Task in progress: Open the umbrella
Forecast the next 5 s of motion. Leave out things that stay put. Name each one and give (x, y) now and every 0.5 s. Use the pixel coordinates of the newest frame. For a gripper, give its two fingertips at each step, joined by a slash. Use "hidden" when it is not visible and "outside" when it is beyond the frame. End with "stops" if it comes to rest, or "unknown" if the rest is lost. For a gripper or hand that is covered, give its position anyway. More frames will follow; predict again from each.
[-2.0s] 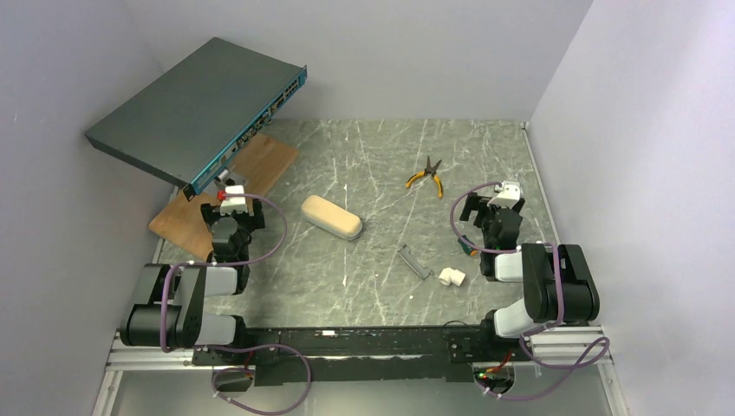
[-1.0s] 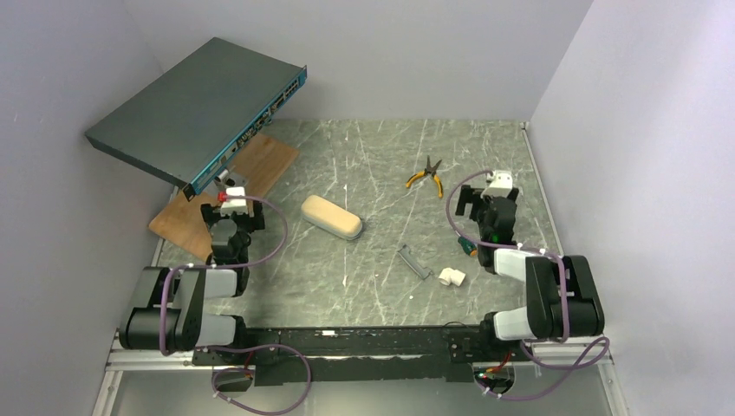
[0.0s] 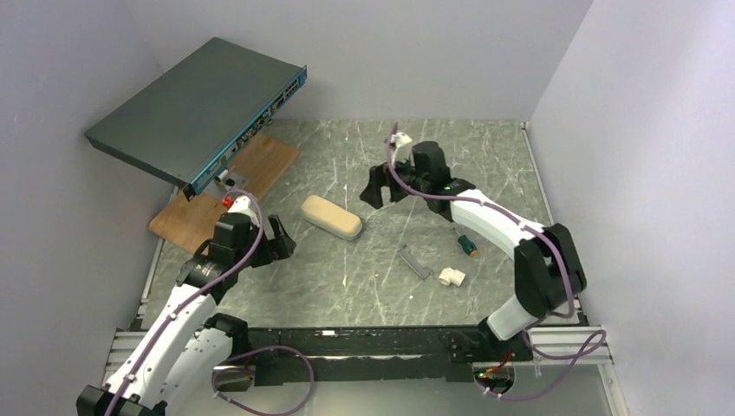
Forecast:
beige zippered case: (332, 217) (332, 217) (325, 227) (325, 232) (343, 232) (350, 237) (350, 214) (348, 205) (349, 190) (347, 205) (350, 196)
robot's left gripper: (264, 251)/(294, 243) (259, 244)/(292, 241) (253, 255)/(286, 256) (251, 255)/(284, 255) (252, 256)/(285, 255) (256, 257)/(289, 256) (256, 256)/(288, 257) (256, 251)/(287, 254) (259, 252)/(290, 257) (270, 248)/(300, 259) (315, 241)/(335, 261)
robot's right gripper: (360, 197)/(382, 184) (334, 214)/(353, 201) (320, 234)/(334, 222) (322, 242)/(331, 235) (338, 242)/(349, 236) (349, 250)/(361, 246) (342, 218)/(355, 218) (341, 208)/(354, 211) (340, 194)/(350, 198) (340, 208)/(346, 217) (341, 198)/(348, 205)

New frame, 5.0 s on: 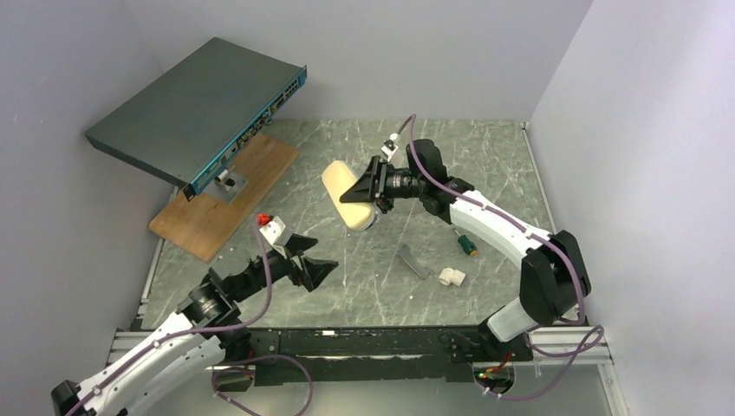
beige zippered case: (350, 195) (360, 200) (365, 204) (365, 206) (366, 205) (366, 213) (367, 220) (367, 230) (368, 240) (369, 245) (371, 249)
robot's left gripper: (319, 241)/(338, 261) (352, 245)/(363, 267) (363, 238)/(374, 256) (372, 238)/(380, 251) (378, 242)/(378, 242) (373, 246)/(373, 246) (369, 244)/(369, 244) (357, 240)/(357, 240) (343, 237)/(343, 237) (337, 231)/(337, 231) (335, 229)/(335, 229)
robot's right gripper: (342, 199)/(349, 206) (354, 204)/(364, 209) (357, 210)/(368, 214) (357, 212)/(368, 215) (358, 211)/(369, 214) (358, 219)/(368, 222) (359, 228)/(368, 229) (362, 238)/(370, 238) (363, 248)/(371, 248) (366, 253)/(374, 253) (369, 258)/(376, 256)

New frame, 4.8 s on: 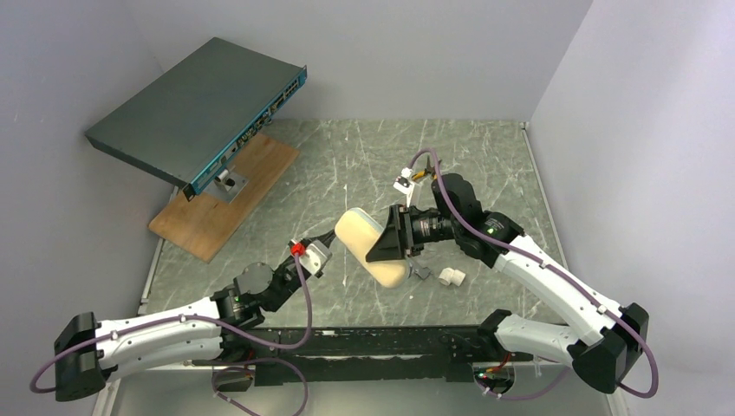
beige zippered case: (371, 247) (371, 252) (369, 256) (366, 259) (364, 262) (360, 263) (354, 264) (349, 264) (350, 263) (350, 260) (344, 262)
robot's left gripper: (336, 229)/(336, 229) (333, 230)/(333, 230) (328, 230)/(328, 230) (327, 230)/(327, 230) (325, 228)/(325, 228) (325, 229)/(325, 229) (320, 234)/(320, 234) (321, 236)/(321, 236) (323, 239)/(323, 239) (330, 236)/(330, 236) (312, 203)/(325, 229)
robot's right gripper: (368, 256)/(376, 254) (370, 261)/(376, 258) (366, 267)/(373, 263) (363, 273)/(370, 268) (359, 274)/(367, 269) (357, 276)/(365, 271) (349, 278)/(357, 273) (342, 276)/(351, 272) (337, 275)/(346, 272) stops

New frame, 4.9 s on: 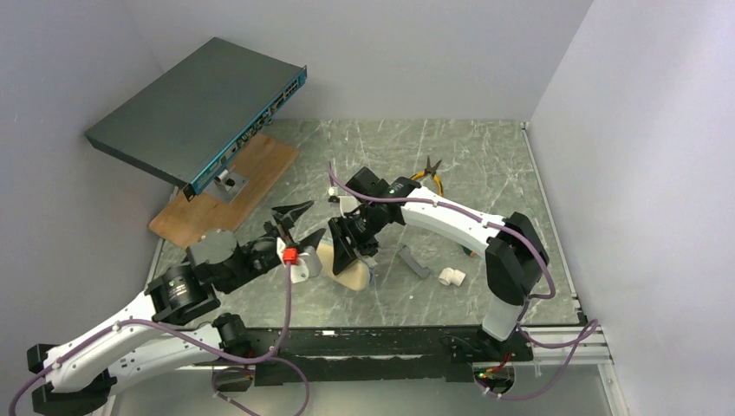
beige zippered case: (345, 263) (341, 251) (338, 238) (336, 230) (355, 234) (358, 234) (357, 234) (355, 234) (348, 238) stops
robot's left gripper: (316, 203)/(327, 228) (295, 225)/(319, 245) (289, 242)/(321, 257) (270, 248)/(303, 261) (268, 249)/(302, 262) (275, 252)/(308, 267) (284, 257)/(315, 275) (278, 257)/(310, 271) (282, 262)/(314, 271) (288, 266)/(319, 269) (289, 264)/(321, 266)
robot's right gripper: (336, 271)/(347, 269) (337, 251)/(348, 252) (346, 218)/(354, 226) (325, 228)/(338, 242) (358, 237)/(384, 243) (365, 230)/(394, 225) (357, 243)/(385, 234) (343, 242)/(371, 236) (330, 248)/(357, 242) stops

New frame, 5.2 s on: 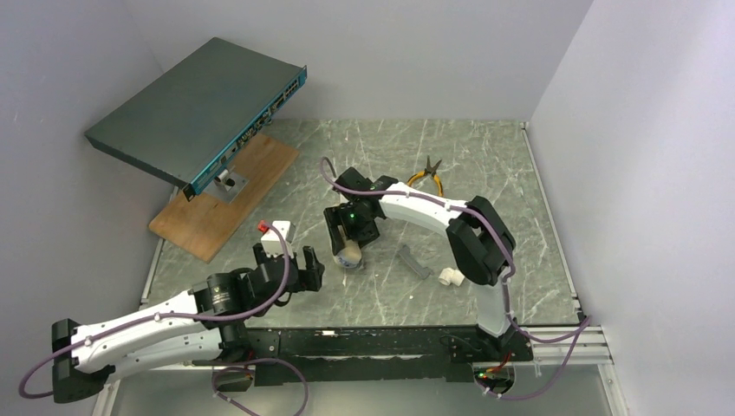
beige zippered case: (348, 241) (344, 242) (341, 243) (346, 242) (363, 238) (380, 233) (377, 235) (378, 235) (383, 229) (383, 227) (368, 209)
robot's left gripper: (291, 263)/(323, 265) (294, 261)/(325, 261) (264, 262)/(294, 258) (247, 263)/(276, 259) (247, 263)/(276, 260) (248, 263)/(278, 260) (289, 253)/(319, 259) (330, 234)/(357, 240) (340, 234)/(366, 240) stops
robot's right gripper: (335, 251)/(358, 246) (337, 247)/(360, 243) (309, 233)/(321, 228) (311, 253)/(322, 249) (331, 237)/(342, 232) (347, 234)/(363, 228) (358, 216)/(373, 213) (364, 222)/(380, 220) (382, 224)/(400, 221) (385, 228)/(402, 225) (384, 225)/(384, 225)

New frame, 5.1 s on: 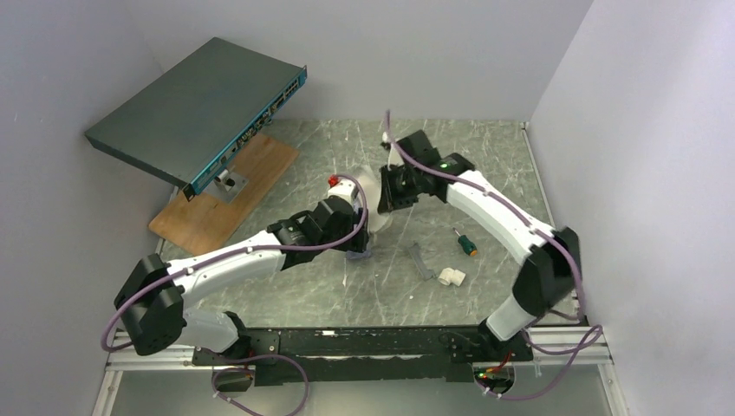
beige zippered case: (362, 201) (362, 190) (363, 182) (364, 171) stops
folded lavender umbrella: (359, 231) (351, 228) (349, 228) (349, 228) (349, 228) (346, 241) (341, 264) (336, 286) (334, 293) stops
robot's left gripper: (344, 233)/(368, 238) (334, 237)/(359, 241) (279, 249)/(309, 255) (257, 261)/(285, 268) (266, 263)/(291, 268) (288, 272)/(308, 273) (295, 268)/(314, 268) (302, 272)/(317, 271) (305, 284)/(316, 281) (310, 287)/(318, 283) (315, 282)/(322, 279)
robot's right gripper: (380, 208)/(380, 208) (383, 190)/(383, 190) (378, 182)/(378, 182) (374, 161)/(391, 171) (362, 174)/(376, 177) (350, 196)/(359, 197) (360, 239)/(372, 238) (357, 264)/(373, 259) (341, 266)/(356, 262) (329, 293)/(343, 288) (321, 301)/(335, 298)

